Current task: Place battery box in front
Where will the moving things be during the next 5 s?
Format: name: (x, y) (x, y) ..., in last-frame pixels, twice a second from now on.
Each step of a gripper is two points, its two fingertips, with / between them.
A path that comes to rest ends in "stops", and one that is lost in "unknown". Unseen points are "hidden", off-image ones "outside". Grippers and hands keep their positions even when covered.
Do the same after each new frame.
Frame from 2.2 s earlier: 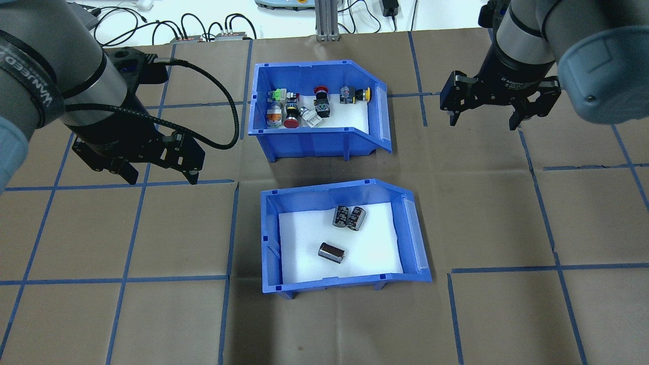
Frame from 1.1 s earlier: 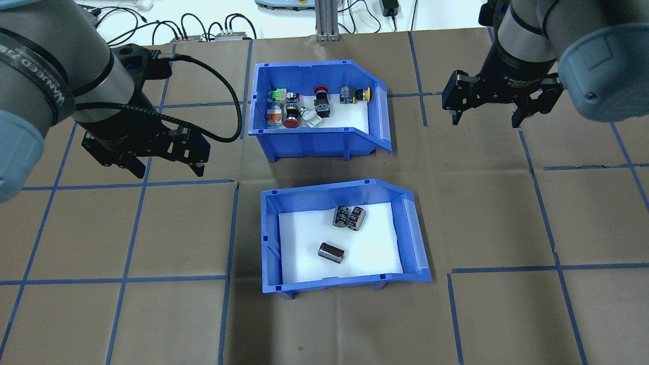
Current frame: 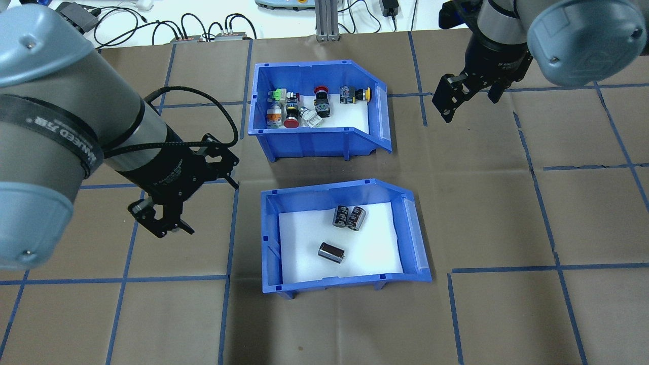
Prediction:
blue bin with black batteries: (344, 237) (344, 237) (344, 237) (344, 237) (344, 237) (342, 233) (339, 225) (338, 220) (329, 223) (299, 216) (260, 184)
blue bin with coloured push buttons: (319, 109) (319, 109) (319, 109) (319, 109) (319, 109) (319, 109) (319, 109) (320, 108) (343, 90) (402, 61) (470, 49)
left gripper: (191, 232)/(236, 187) (266, 274)/(281, 218) (308, 300)/(300, 246) (321, 303)/(310, 250) (326, 306)/(323, 255) (327, 300)/(327, 258) (327, 291)/(325, 257) (322, 287)/(322, 257) (308, 290)/(310, 259) (270, 281)/(274, 250) (230, 241)/(232, 215)
right gripper: (447, 121)/(494, 101) (439, 114)/(472, 86) (398, 99)/(416, 67) (356, 113)/(359, 76) (322, 128)/(321, 90) (307, 144)/(306, 105) (303, 151)/(302, 117) (304, 142)/(303, 117) (329, 119)/(328, 96) (392, 88)/(392, 67) (468, 73)/(468, 52)

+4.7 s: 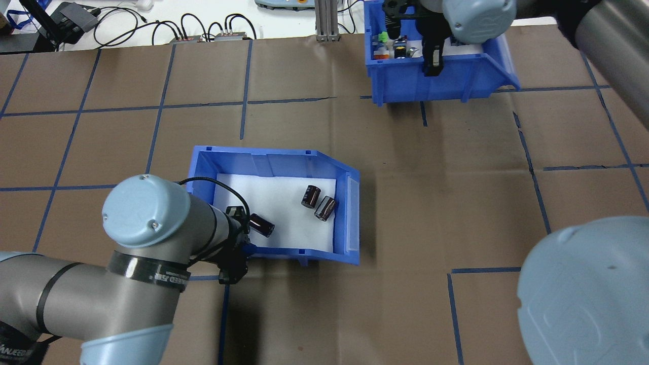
blue bin with black batteries: (273, 204) (249, 166) (267, 131) (303, 106) (324, 101) (331, 103) stops
blue bin with coloured push buttons: (439, 50) (497, 49) (537, 64) (554, 88) (560, 97) (558, 105) (548, 134) (518, 176) (474, 200) (419, 215) (382, 224)
left gripper: (241, 268)/(246, 239) (219, 218)/(220, 194) (237, 176)/(239, 154) (277, 144)/(277, 124) (301, 135)/(300, 115) (308, 141)/(306, 111) (280, 142)/(292, 104) (218, 131)/(258, 100) (178, 115)/(230, 109) (144, 117)/(197, 123) (141, 143)/(196, 148)
right gripper: (432, 75)/(433, 54) (499, 71)/(499, 50) (551, 87)/(550, 66) (580, 114)/(578, 92) (591, 124)/(588, 103) (590, 134)/(587, 112) (576, 168)/(573, 146) (536, 218)/(534, 194) (481, 253)/(480, 228) (422, 280)/(420, 253) (376, 291)/(375, 263)

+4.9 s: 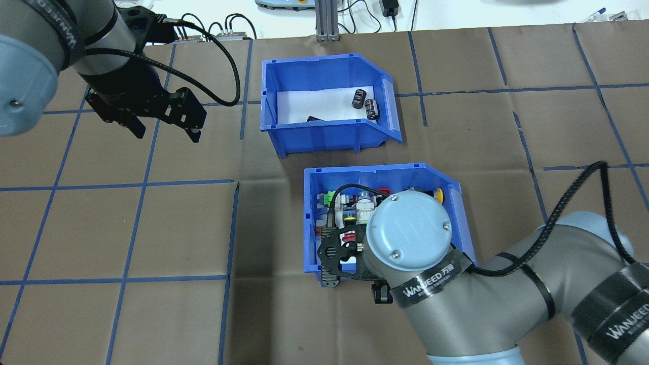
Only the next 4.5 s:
blue bin with coloured push buttons: (387, 222) (366, 228) (365, 235) stops
left gripper: (140, 137)/(196, 142) (143, 161)/(198, 166) (138, 164)/(194, 170) (136, 164)/(192, 170) (137, 164)/(192, 170) (136, 163)/(192, 169) (135, 159)/(191, 166) stops
right gripper: (382, 290)/(381, 262) (359, 295)/(358, 266) (357, 299)/(356, 270) (372, 288)/(376, 249) (400, 246)/(422, 204) (436, 190)/(484, 172) (448, 145)/(505, 142) (446, 119)/(505, 121) (449, 119)/(508, 121) (452, 119)/(511, 122)

